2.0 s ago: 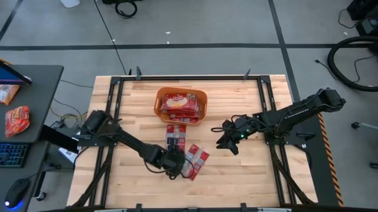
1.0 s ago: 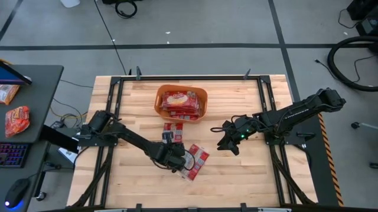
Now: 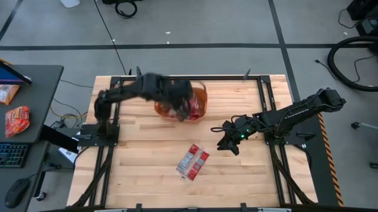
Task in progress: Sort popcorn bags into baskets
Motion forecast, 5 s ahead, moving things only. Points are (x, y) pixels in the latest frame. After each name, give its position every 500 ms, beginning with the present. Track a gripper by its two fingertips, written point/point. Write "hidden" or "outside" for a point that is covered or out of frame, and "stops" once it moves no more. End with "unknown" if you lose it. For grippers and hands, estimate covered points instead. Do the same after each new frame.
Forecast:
red popcorn bag: (177, 111) (197, 94) (180, 97) (175, 97) (174, 100) stops
robot's left gripper: (181, 103)/(181, 103) (195, 84)/(196, 84) (179, 84)/(179, 84) (171, 79)/(175, 82) (184, 100)/(183, 106) (186, 132)/(185, 137) (187, 158)/(185, 163) (184, 176)/(183, 181) (174, 171)/(174, 176) (170, 161)/(171, 166) (170, 165)/(171, 170)
robot's right gripper: (217, 149)/(218, 146) (217, 149)/(217, 145) (217, 150)/(217, 146) (217, 150)/(217, 147) (217, 151)/(217, 147) (219, 152)/(219, 149) (230, 165)/(228, 160) (221, 174)/(219, 167) (206, 172)/(203, 166) (199, 170)/(196, 164) (199, 168)/(198, 165)

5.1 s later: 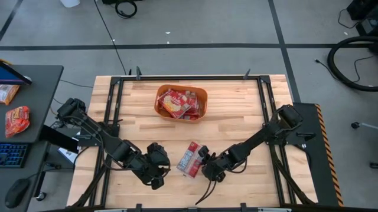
red popcorn bag: (193, 160) (193, 160) (193, 160) (192, 163) (194, 165) (195, 166) (193, 164) (190, 147) (185, 119) (176, 99) (180, 97)
robot's left gripper: (170, 165)/(171, 170) (171, 164)/(172, 169) (171, 163)/(172, 168) (173, 165)/(174, 170) (178, 170)/(180, 179) (179, 166)/(182, 178) (181, 168)/(182, 171) (177, 153)/(178, 154) (179, 123)/(180, 123) (172, 106)/(173, 106) (170, 101)/(173, 101)
robot's right gripper: (201, 168)/(199, 165) (204, 162)/(201, 157) (205, 161)/(201, 157) (203, 161)/(203, 161) (204, 165)/(204, 165) (205, 166)/(205, 166) (199, 167)/(199, 167) (201, 142)/(201, 140) (220, 117)/(220, 113) (224, 125)/(224, 121) (219, 114)/(220, 110)

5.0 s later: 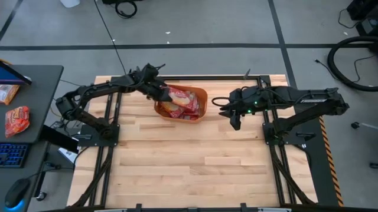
robot's left gripper: (170, 101)/(173, 101) (161, 99)/(165, 100) (163, 103)/(165, 106) (155, 101)/(155, 103) (149, 103)/(149, 103) (146, 100)/(146, 100) (149, 109)/(149, 109) stops
robot's right gripper: (219, 114)/(220, 110) (221, 107)/(222, 103) (228, 110)/(229, 107) (240, 107)/(240, 105) (243, 107)/(242, 106) (239, 114)/(239, 112) (236, 113)/(236, 111) (235, 117)/(236, 113) stops

